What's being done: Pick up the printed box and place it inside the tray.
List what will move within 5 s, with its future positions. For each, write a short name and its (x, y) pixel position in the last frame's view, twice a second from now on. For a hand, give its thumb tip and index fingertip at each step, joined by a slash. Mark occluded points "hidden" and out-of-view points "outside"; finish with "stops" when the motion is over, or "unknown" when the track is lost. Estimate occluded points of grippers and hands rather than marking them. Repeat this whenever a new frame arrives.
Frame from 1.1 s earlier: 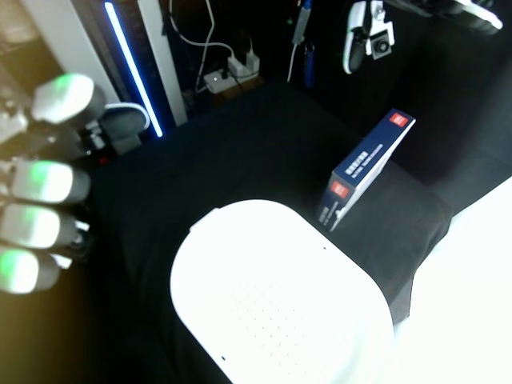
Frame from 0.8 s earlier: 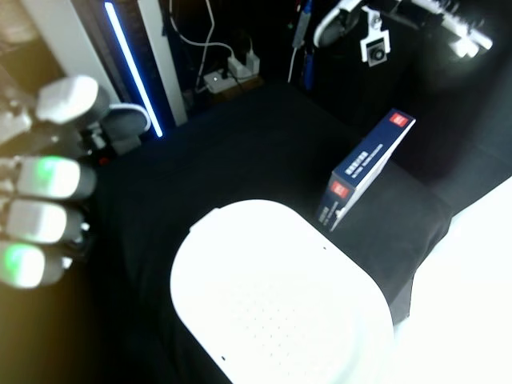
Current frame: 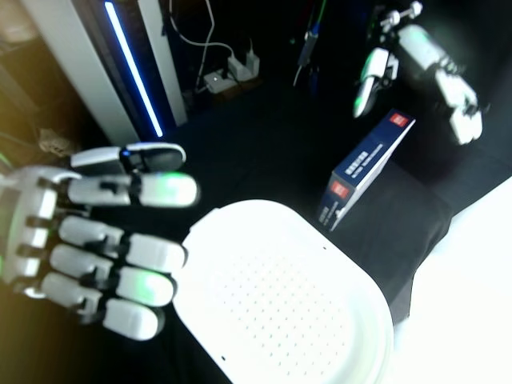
blue and white printed box: (366, 170) (366, 170) (358, 175) (361, 176) (376, 151) (348, 126) (308, 139) (281, 147) (276, 144) (276, 138) (281, 134)
white oval tray: (282, 303) (282, 303) (282, 303) (282, 303) (282, 303) (282, 303) (290, 305) (297, 307) (301, 307) stops
left robot hand: (182, 156)/(197, 190) (186, 158)/(209, 194) (190, 162)/(213, 195) (190, 158)/(215, 194) (190, 158)/(217, 199) (214, 156)/(256, 203) (241, 159)/(297, 211) (259, 160)/(324, 217) (260, 159)/(316, 203) (261, 157)/(297, 177) (263, 150)/(295, 169)
right robot hand: (358, 114)/(464, 141) (338, 138)/(433, 179) (353, 150)/(390, 182) (353, 156)/(378, 170) (368, 124)/(397, 146) (354, 93)/(382, 111) (325, 110)/(342, 130) (305, 121)/(316, 142) (301, 122)/(312, 143) (299, 106)/(322, 129) (289, 66)/(348, 93)

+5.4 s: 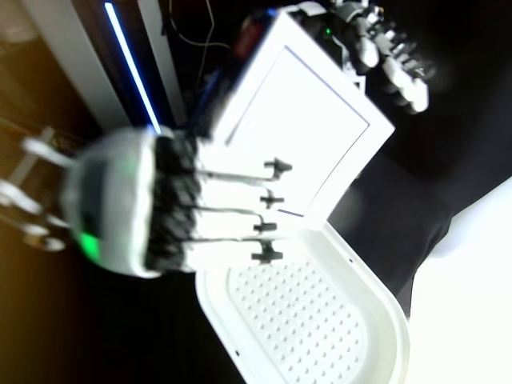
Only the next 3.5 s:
blue and white printed box: (285, 130) (283, 152) (282, 174) (282, 183) (278, 217) (277, 231) (276, 240) (276, 248)
left robot hand: (264, 144)/(293, 162) (262, 152)/(291, 168) (260, 161)/(288, 173) (260, 162)/(289, 168) (266, 168)/(350, 171) (269, 166)/(365, 164) (270, 161)/(365, 154) (272, 157)/(365, 144)
right robot hand: (282, 34)/(369, 64) (289, 30)/(398, 74) (297, 26)/(427, 83) (309, 28)/(430, 84) (313, 31)/(425, 87) stops

